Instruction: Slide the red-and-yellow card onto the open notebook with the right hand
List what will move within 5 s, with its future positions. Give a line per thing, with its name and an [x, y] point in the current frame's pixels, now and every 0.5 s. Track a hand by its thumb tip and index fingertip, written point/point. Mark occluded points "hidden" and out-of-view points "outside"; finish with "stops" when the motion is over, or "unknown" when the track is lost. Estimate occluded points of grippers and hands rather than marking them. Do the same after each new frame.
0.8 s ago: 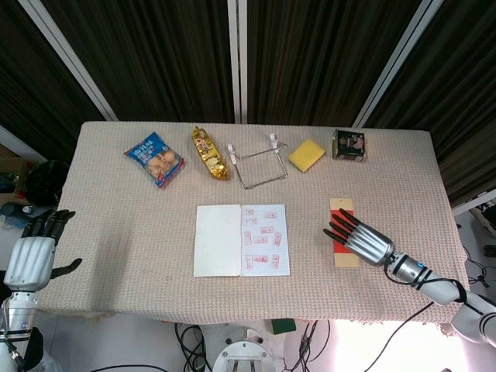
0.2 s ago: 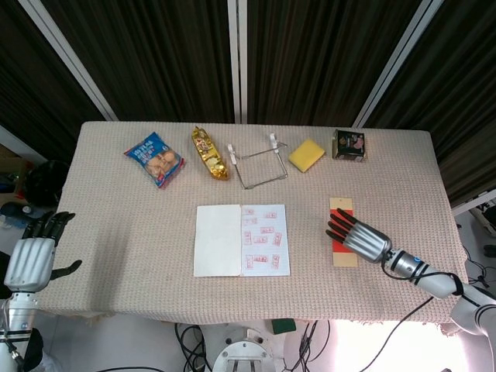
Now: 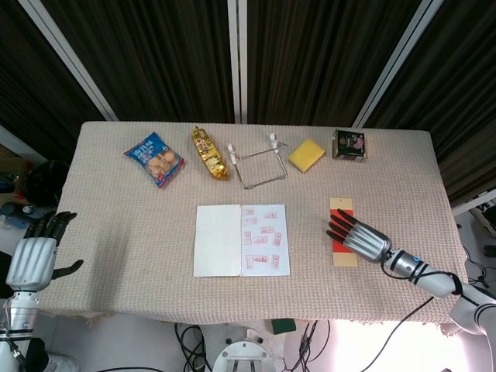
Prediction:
red-and-yellow card: [343, 232] [344, 232] [331, 226] [283, 232] [261, 238] [255, 240] [252, 240] stops
left robot hand: [83, 260]/[77, 214] [84, 262]/[77, 215] [84, 263]/[79, 215] [83, 266]/[77, 218] [82, 268]/[75, 220] stops
right robot hand: [341, 240]/[326, 232] [342, 239]/[329, 232] [329, 235]/[316, 227] [282, 241]/[269, 235] [259, 247]/[246, 241] [253, 249]/[238, 241] [250, 248]/[232, 239] [248, 247]/[230, 238] [258, 242]/[239, 230] [255, 241]/[237, 228] [252, 243]/[233, 230]

